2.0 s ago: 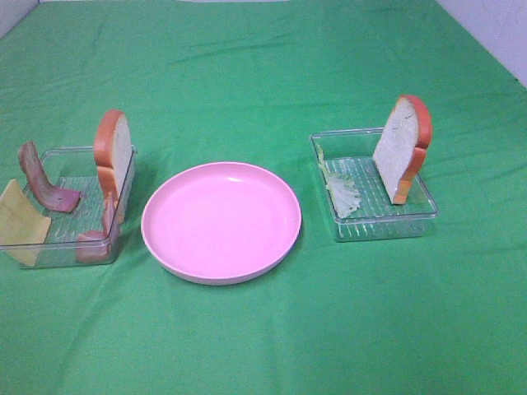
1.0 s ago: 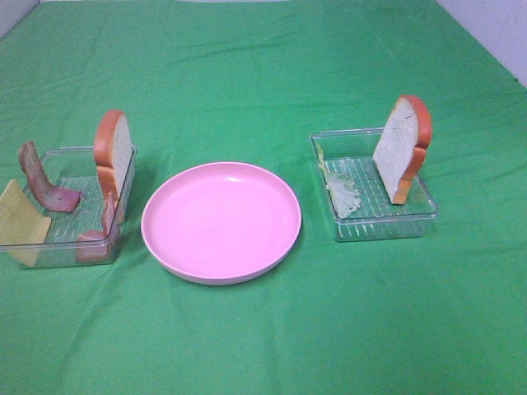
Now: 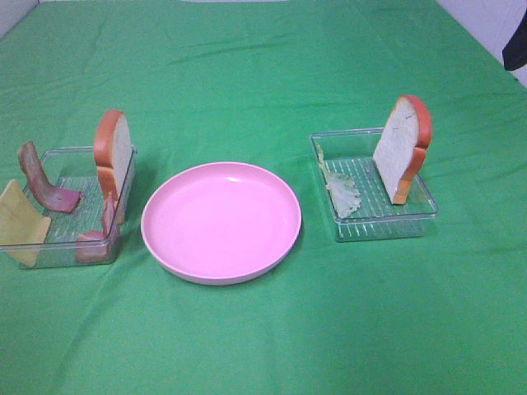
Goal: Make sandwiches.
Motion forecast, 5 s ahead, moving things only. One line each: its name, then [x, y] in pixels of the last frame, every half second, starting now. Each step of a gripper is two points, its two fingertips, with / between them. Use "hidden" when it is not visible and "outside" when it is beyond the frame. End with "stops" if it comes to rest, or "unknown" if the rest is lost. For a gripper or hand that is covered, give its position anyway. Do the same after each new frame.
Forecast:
white bread slice: [403, 149] [403, 149] [403, 149] [403, 149] [402, 152] [395, 153] [375, 124] [339, 101] [280, 138] [220, 175] [200, 196]
right gripper: [507, 70]/[525, 76] [467, 76]/[519, 81] [415, 106]/[480, 112] [389, 127]/[447, 134] [381, 144]/[427, 150] [392, 148]/[413, 142] [374, 120]/[397, 114] [338, 97]/[362, 92] [277, 131]/[300, 128] [216, 165]/[238, 163] [196, 184]/[218, 182]

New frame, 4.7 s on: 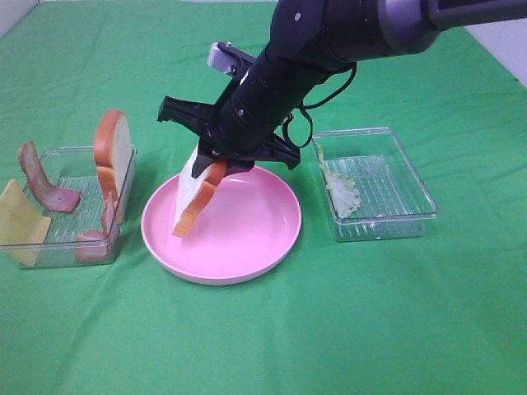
white bread slice: [200, 188] [200, 200] [205, 204] [213, 205] [225, 206] [233, 213] stops
right gripper: [195, 177]/[217, 175] [196, 187]/[218, 186] [189, 189]/[231, 192] [186, 189]/[250, 195] [197, 197]/[272, 198] [195, 182]/[272, 179] [212, 136]/[290, 121] [252, 117]/[325, 97] [287, 123]/[359, 111] [285, 166]/[352, 152] [288, 180]/[349, 167]

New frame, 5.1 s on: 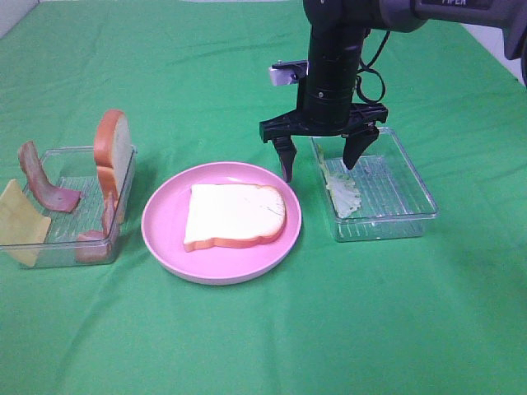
green lettuce leaf: [339, 187] [340, 187] [340, 184] [337, 158] [320, 110] [256, 129] [193, 174] [180, 200] [204, 204] [226, 208] [229, 209]
right gripper: [288, 182]/[349, 169] [311, 177]/[341, 167] [327, 170]/[335, 164] [329, 144]/[338, 137] [321, 100]/[332, 91] [257, 118]/[270, 109] [194, 163]/[206, 153] [184, 189]/[196, 179] [213, 192]/[223, 182] [240, 193]/[250, 183] [237, 181]/[266, 158]

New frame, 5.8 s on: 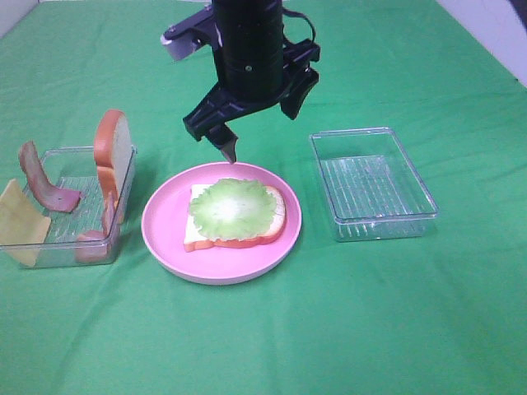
right gripper: [232, 162]/[291, 118] [244, 70]/[321, 30] [289, 114]/[371, 69] [425, 271]/[517, 248] [515, 291]/[525, 270] outside outside outside outside outside outside

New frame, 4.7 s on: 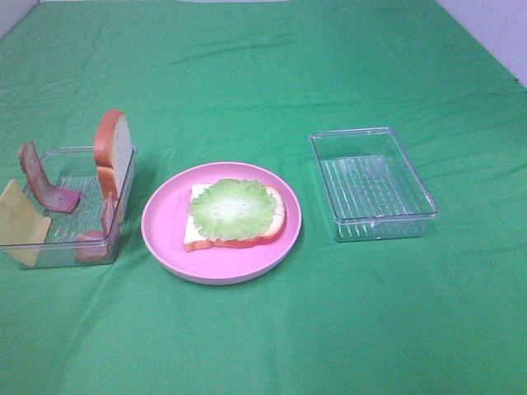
left gripper: outside outside outside outside outside outside [3, 121]/[0, 123] [34, 134]/[0, 136] [51, 146]/[0, 149] [55, 154]/[0, 158] [60, 163]/[0, 167]

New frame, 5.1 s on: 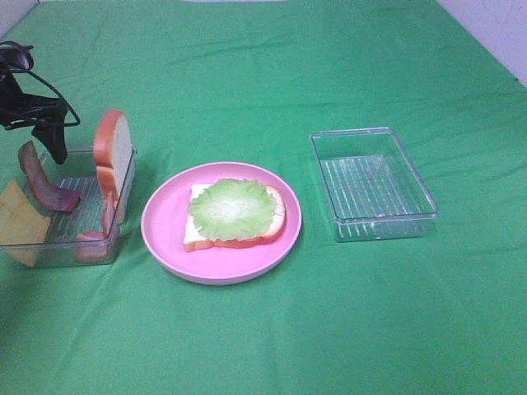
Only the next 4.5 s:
bacon strip: [44, 184] [44, 184] [44, 179] [68, 165] [141, 145] [215, 125] [255, 136] [246, 191] [233, 193] [219, 204]
left gripper: [61, 164]/[0, 168] [43, 160]/[18, 161] [35, 152]/[26, 150] [56, 136]/[49, 133] [135, 116]/[133, 110] [214, 96]/[216, 88] [255, 108]/[260, 99] [240, 169]/[245, 160] [217, 174]/[222, 166] [198, 197]/[203, 190]

